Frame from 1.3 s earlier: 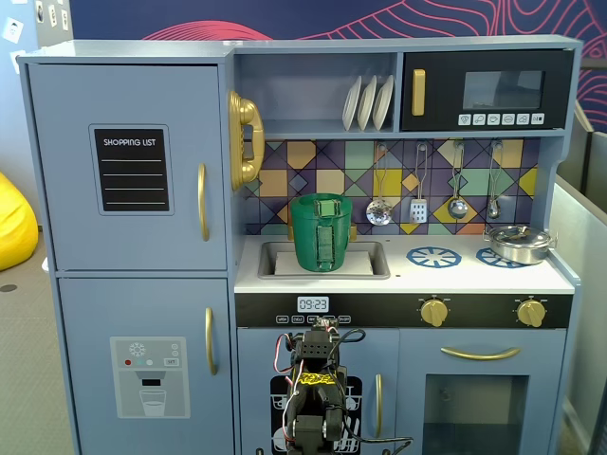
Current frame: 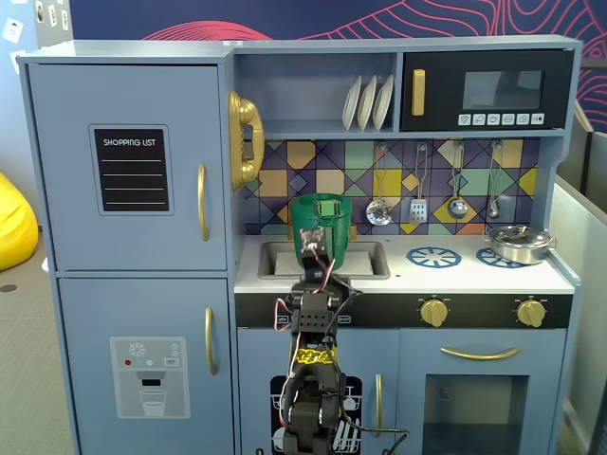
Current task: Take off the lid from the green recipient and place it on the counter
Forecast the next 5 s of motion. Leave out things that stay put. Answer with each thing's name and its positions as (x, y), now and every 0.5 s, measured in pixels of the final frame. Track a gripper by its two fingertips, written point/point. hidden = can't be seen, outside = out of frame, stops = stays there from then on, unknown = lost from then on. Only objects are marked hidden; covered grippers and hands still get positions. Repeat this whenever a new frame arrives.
green translucent lid: (322, 206) (322, 206) (322, 206) (322, 206) (322, 206) (322, 205) (322, 205) (323, 186) (378, 185) (423, 222) (430, 257)
black robot gripper: (310, 256)/(320, 256) (304, 237)/(331, 236) (297, 218)/(343, 215) (299, 210)/(346, 208) (301, 208)/(345, 207) (303, 209)/(342, 208) (312, 207)/(340, 207) (318, 193)/(342, 192) (366, 195)/(389, 193) (405, 227)/(428, 227) (408, 251)/(438, 253)

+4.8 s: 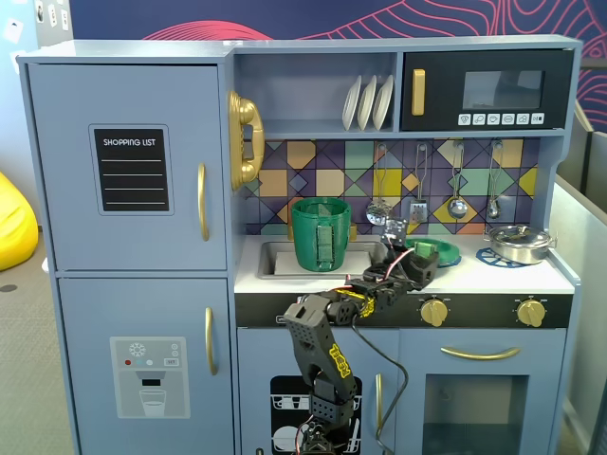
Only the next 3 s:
green translucent lid: (431, 252) (429, 264) stops
black robot gripper: (414, 251)/(436, 253) (399, 251)/(440, 253) (371, 238)/(413, 236) (349, 268)/(377, 266) (328, 297)/(341, 297) (320, 315)/(326, 315) (320, 325)/(326, 325)

